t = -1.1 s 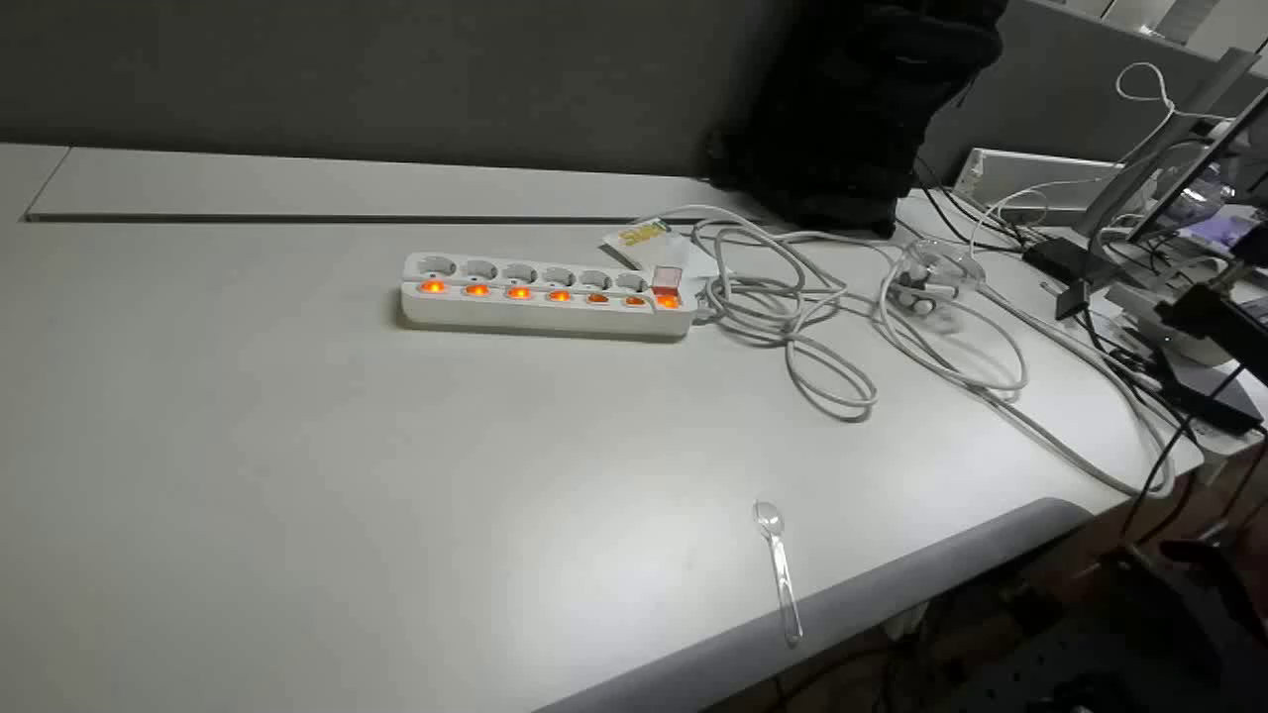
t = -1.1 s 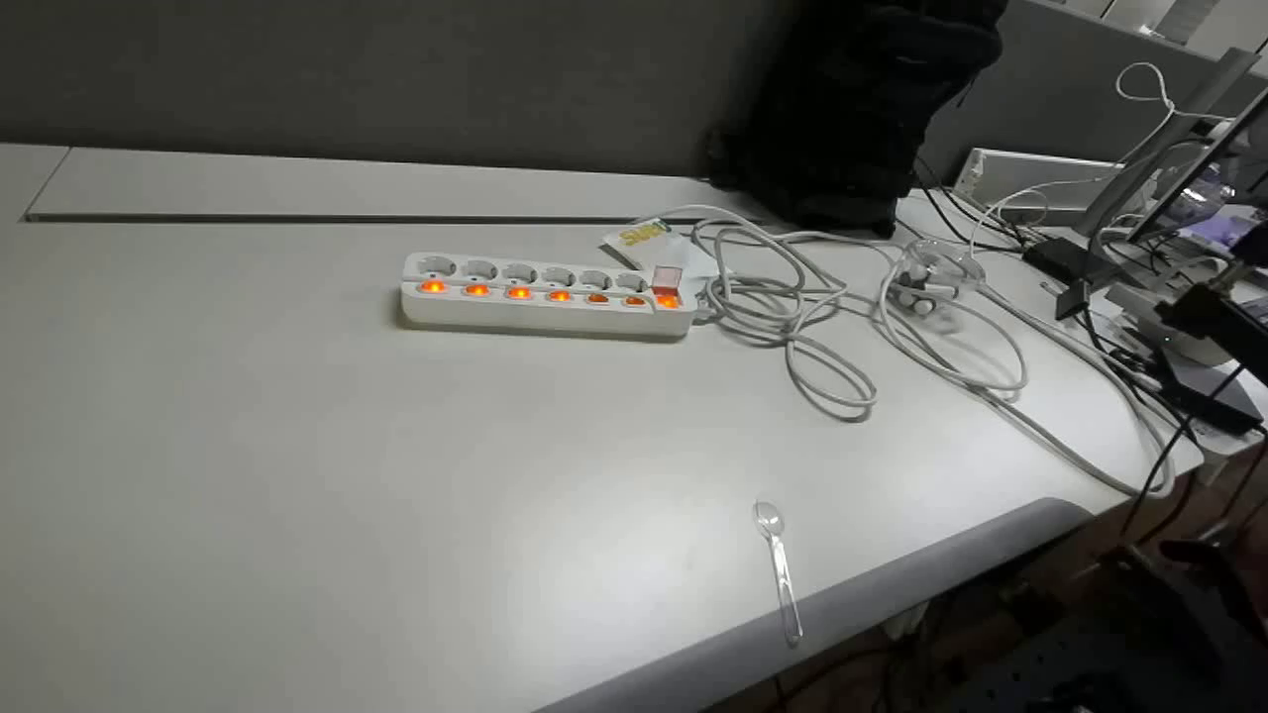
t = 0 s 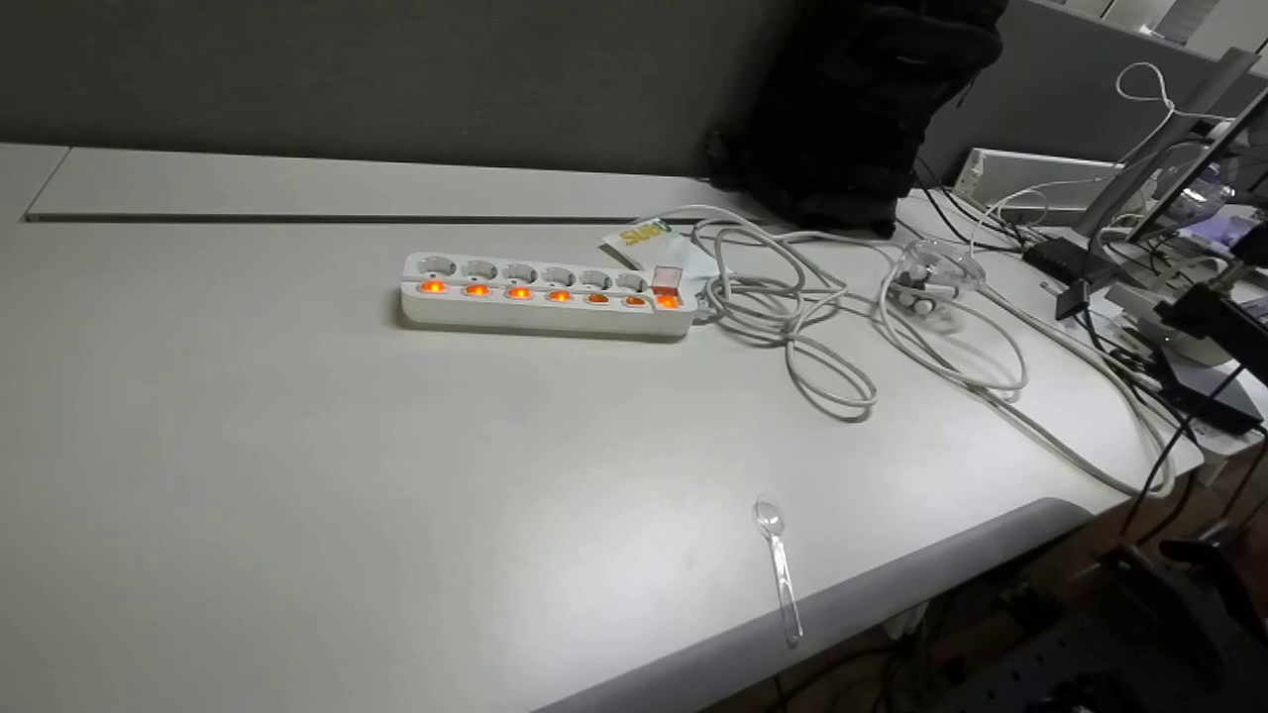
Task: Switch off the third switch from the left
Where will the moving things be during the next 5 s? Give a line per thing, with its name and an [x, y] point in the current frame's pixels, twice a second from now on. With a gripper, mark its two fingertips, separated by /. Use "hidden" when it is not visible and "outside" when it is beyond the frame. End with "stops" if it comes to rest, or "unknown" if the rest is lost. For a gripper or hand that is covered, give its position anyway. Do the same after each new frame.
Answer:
gripper: outside outside outside [586, 113]/[570, 112] [588, 183]/[587, 183] [586, 181]/[585, 181] [554, 210]/[553, 210] [542, 238]/[541, 238] [555, 265]/[554, 265] [548, 282]/[548, 282] [546, 287]/[545, 287]

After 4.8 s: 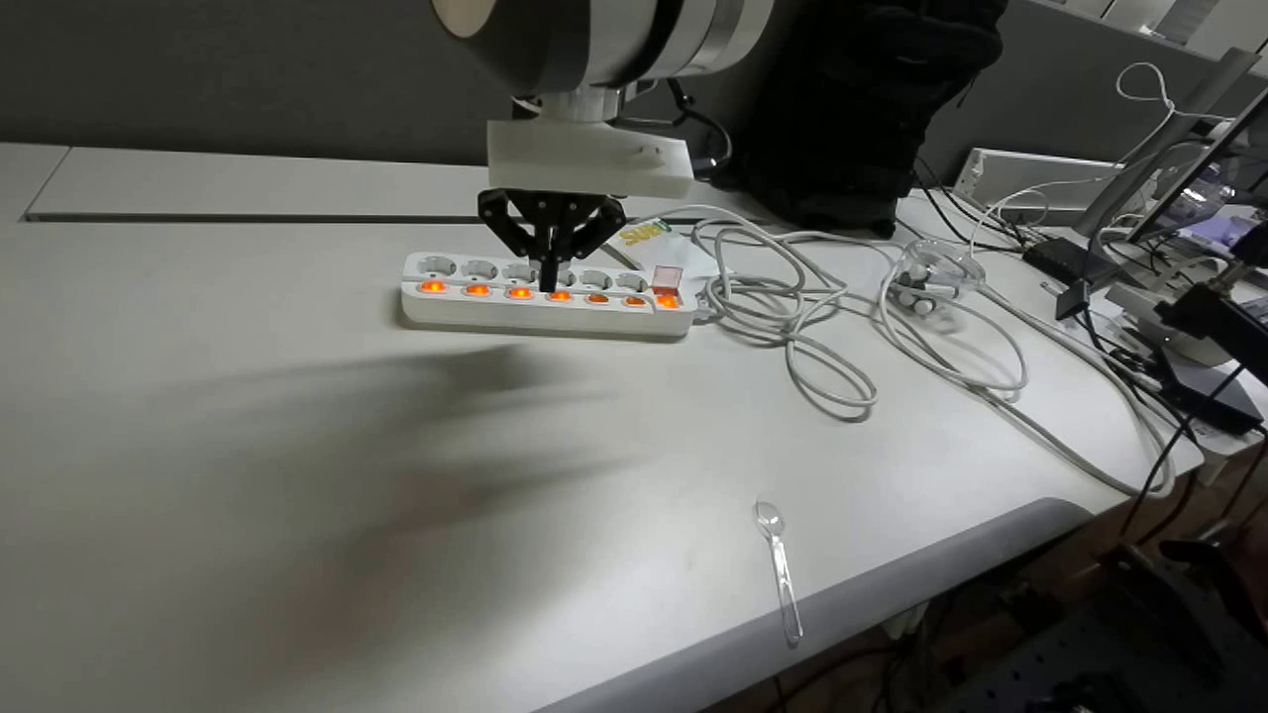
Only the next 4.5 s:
gripper: [545, 286]/[545, 286] [547, 293]/[546, 293] [547, 307]/[547, 307] [541, 290]/[540, 290] [527, 292]/[526, 292] [509, 290]/[509, 290] [514, 289]/[513, 289] stops

